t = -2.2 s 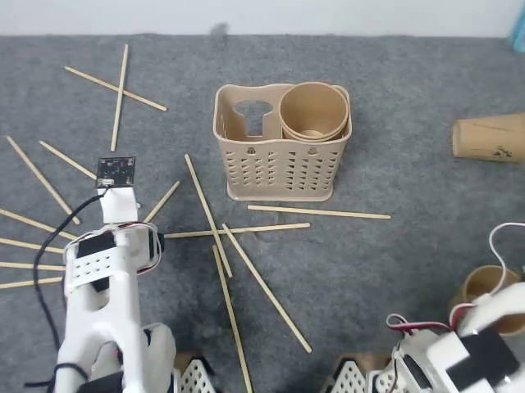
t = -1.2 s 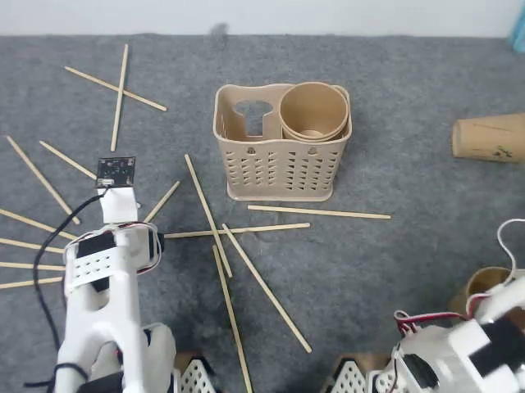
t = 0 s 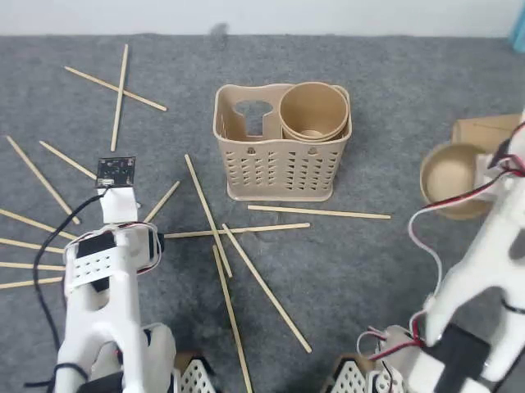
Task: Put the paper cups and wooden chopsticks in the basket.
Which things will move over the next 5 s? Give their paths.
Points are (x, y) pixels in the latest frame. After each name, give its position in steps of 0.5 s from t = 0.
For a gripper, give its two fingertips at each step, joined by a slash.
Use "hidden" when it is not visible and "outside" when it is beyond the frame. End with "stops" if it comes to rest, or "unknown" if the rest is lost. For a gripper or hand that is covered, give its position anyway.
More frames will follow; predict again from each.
brown paper cup: (456, 181) (383, 126) (324, 87) (317, 106) (313, 107) (313, 111) stops
right gripper: (479, 188)/(487, 191) (408, 137)/(416, 139) (349, 100)/(357, 101) (341, 111)/(351, 112) (343, 106)/(364, 105) (371, 119)/(389, 117) (343, 106)/(359, 103) (320, 116)/(335, 113) (338, 92)/(353, 88) outside outside

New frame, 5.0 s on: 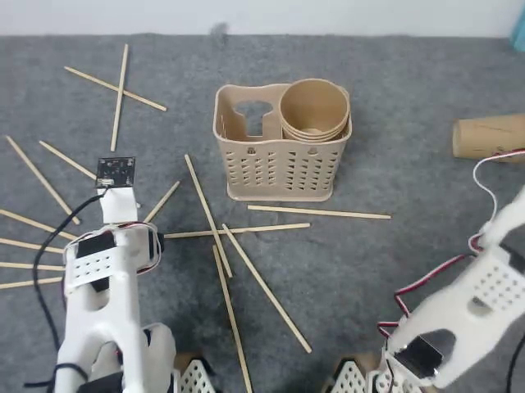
brown paper cup: (492, 138) (483, 134) (434, 116) (384, 96) (386, 91) (397, 97) (402, 103) stops
right gripper: outside outside (462, 119)/(475, 118) (394, 101)/(403, 102) (393, 95)/(404, 98) (413, 107)/(431, 112) (431, 119)/(454, 126) (430, 116)/(455, 123) (413, 113)/(439, 120) (404, 113)/(430, 120) (396, 140)/(422, 148)

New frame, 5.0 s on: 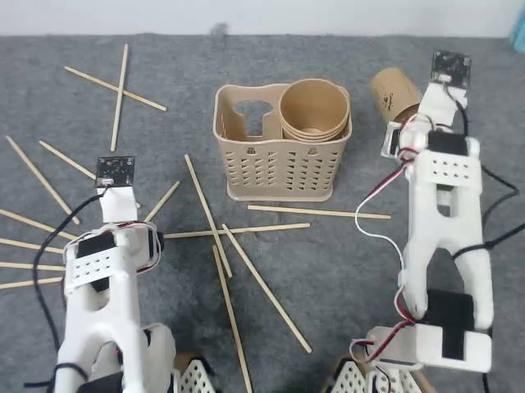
brown paper cup: (402, 103) (402, 103) (410, 107) (443, 135) (464, 158) (445, 173) (431, 181) (434, 180) (437, 176) (441, 169) (443, 81)
right gripper: (396, 140)/(422, 148) (392, 124)/(414, 133) (399, 121)/(411, 126) (428, 135)/(437, 139) (447, 156)/(456, 158) (434, 181)/(443, 180) (422, 183)/(434, 181) (447, 171)/(465, 174) (458, 170)/(474, 175) (457, 170)/(467, 174) (466, 95)/(475, 99)

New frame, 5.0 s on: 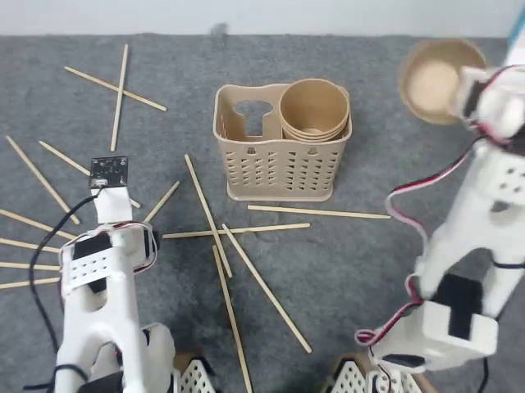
brown paper cup: (443, 81) (332, 79) (320, 95) (311, 98) (314, 106) stops
brown paper cup: hidden hidden hidden hidden hidden hidden hidden hidden (519, 228) (495, 178) (478, 147)
right gripper: (466, 95)/(475, 99) (360, 95)/(369, 96) (349, 104)/(360, 105) (369, 104)/(391, 104) (464, 141)/(486, 142) outside outside outside outside (489, 155)/(500, 160) (486, 138)/(497, 143)

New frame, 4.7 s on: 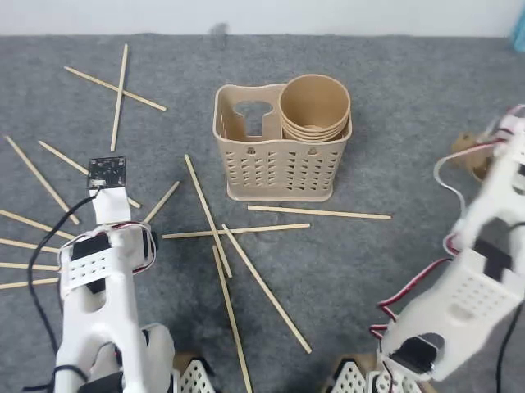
brown paper cup: (482, 158) (476, 140) (480, 133) (485, 125) (489, 118) (428, 105) (367, 93) (318, 86) (315, 99) stops
right gripper: (489, 155)/(500, 160) (484, 127)/(495, 133) (490, 125)/(501, 131) (496, 123)/(508, 129) (502, 121)/(514, 128) (444, 113)/(455, 118) (386, 105)/(396, 108) (341, 99)/(352, 101) (347, 103)/(368, 103) (341, 120)/(357, 116) (308, 122)/(319, 120)

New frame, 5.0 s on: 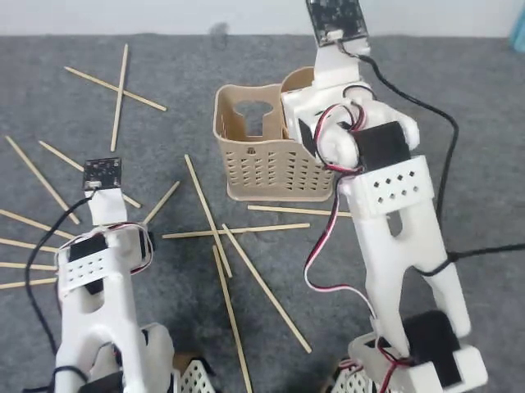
brown paper cup: (313, 111) (316, 126) (314, 114) stops
brown paper cup: (314, 106) (317, 122) (315, 109) stops
brown paper cup: (315, 100) (317, 118) (315, 105) stops
wooden chopstick: (120, 97) (120, 97) (120, 97) (120, 97) (120, 97) (120, 97) (120, 97) (120, 97) (118, 97) (87, 105) (67, 125)
left gripper: (121, 255)/(130, 255) (121, 255)/(130, 255) (121, 255)/(130, 255) (121, 255)/(130, 255) (108, 245)/(118, 244) (87, 192)/(100, 189) (79, 134)/(100, 130) (94, 133)/(117, 130) (104, 137)/(115, 136) (82, 139)/(89, 139) (66, 153)/(73, 152)
right gripper: (308, 122)/(319, 120) (316, 144)/(326, 142) (364, 111)/(378, 107) (404, 192)/(415, 188) (413, 241)/(422, 239) (406, 247)/(415, 245) (403, 247)/(412, 246) stops

